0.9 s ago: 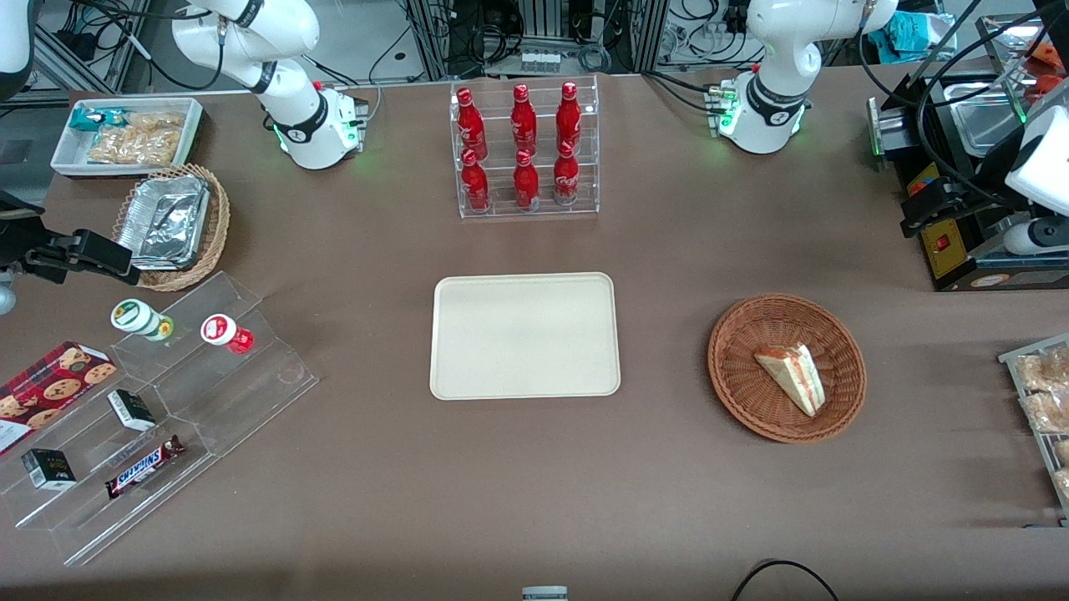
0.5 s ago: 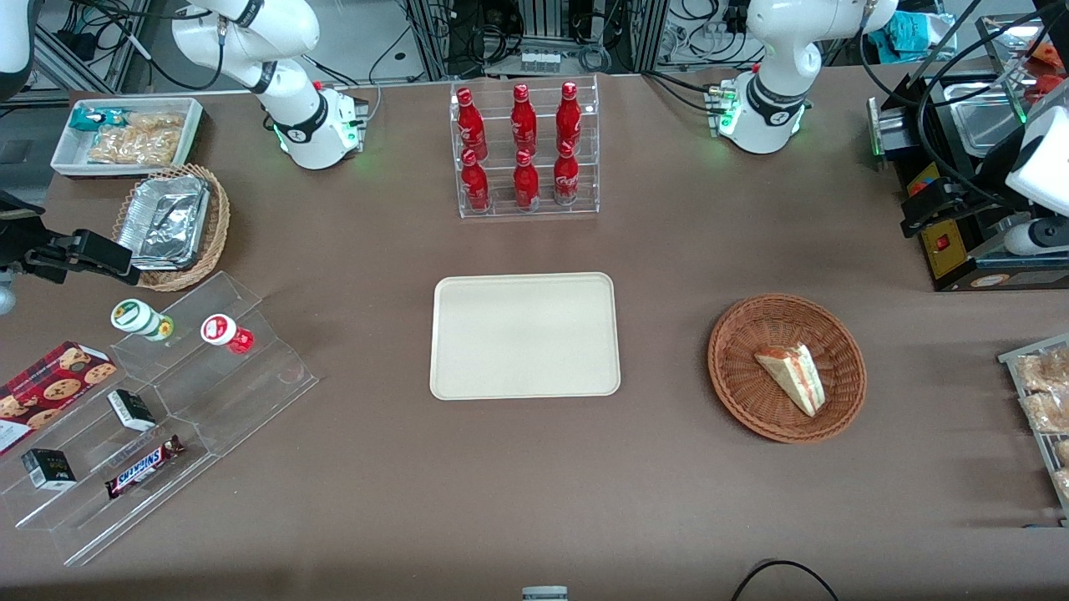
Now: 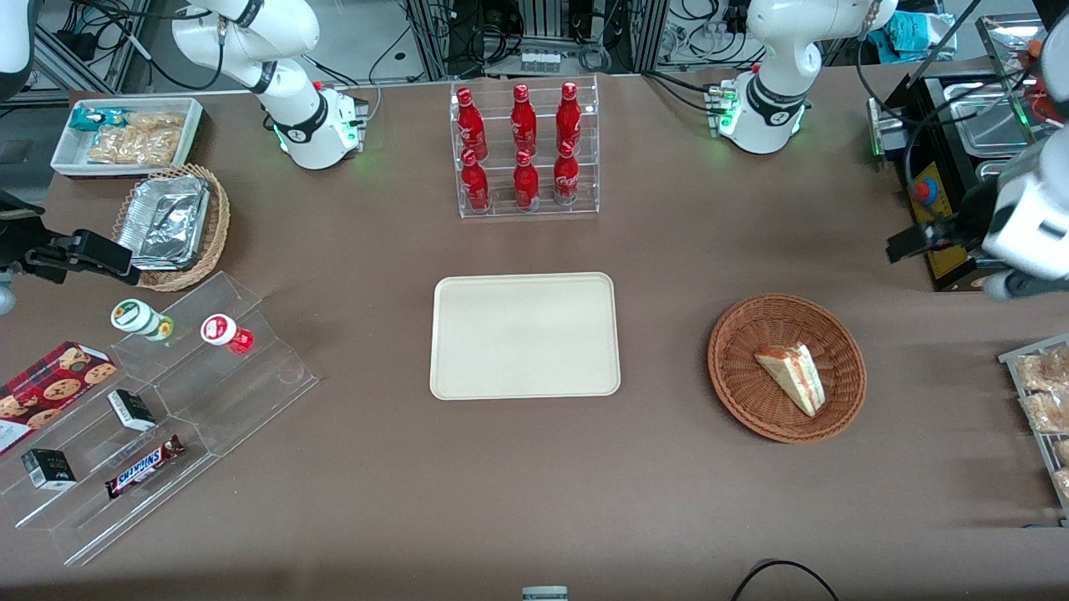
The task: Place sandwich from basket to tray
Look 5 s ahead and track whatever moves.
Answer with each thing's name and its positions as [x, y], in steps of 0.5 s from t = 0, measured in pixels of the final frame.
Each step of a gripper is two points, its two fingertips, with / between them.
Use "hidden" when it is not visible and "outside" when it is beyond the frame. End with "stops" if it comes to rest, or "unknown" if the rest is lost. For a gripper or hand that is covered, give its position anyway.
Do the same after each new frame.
wedge sandwich: [793, 376] [793, 376] [793, 376] [793, 376] [789, 378] [773, 379] [653, 355] [562, 348] [534, 339] stops
gripper: [889, 259]/[952, 242] [830, 342]/[874, 312] [798, 376]/[832, 342] [781, 377]/[811, 344] [775, 374]/[794, 353] [763, 366]/[771, 359] [639, 326]/[651, 321] [546, 325]/[558, 322] [527, 320]/[539, 318] [522, 327]/[565, 318] [635, 319]/[691, 309]

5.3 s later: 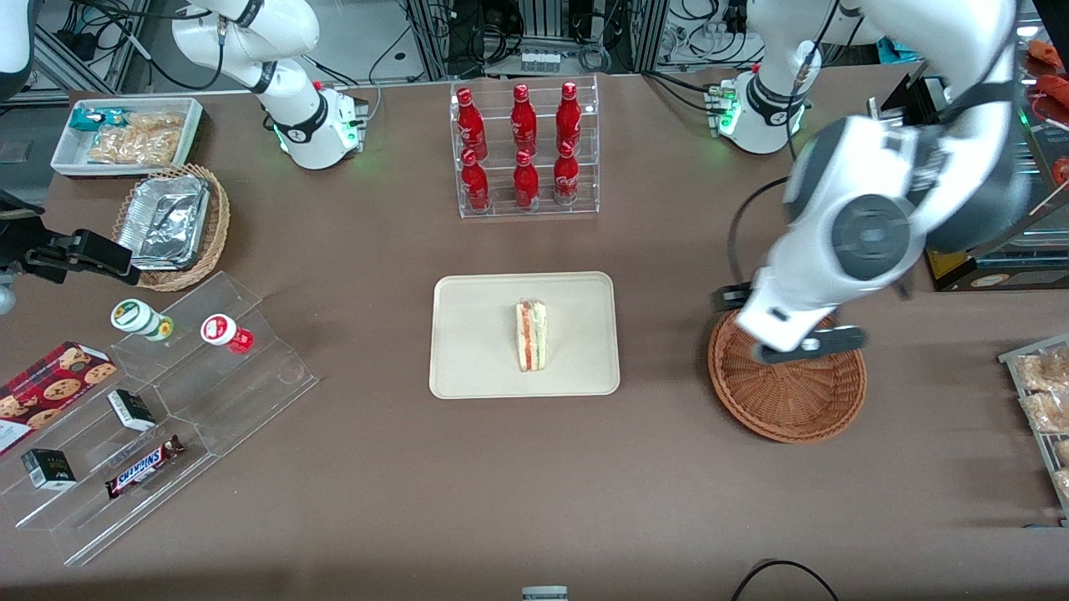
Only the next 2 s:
gripper: [728, 305]/[786, 294] [837, 262]/[903, 249] [859, 239]/[928, 226] [871, 228]/[941, 220] [872, 218]/[942, 209]

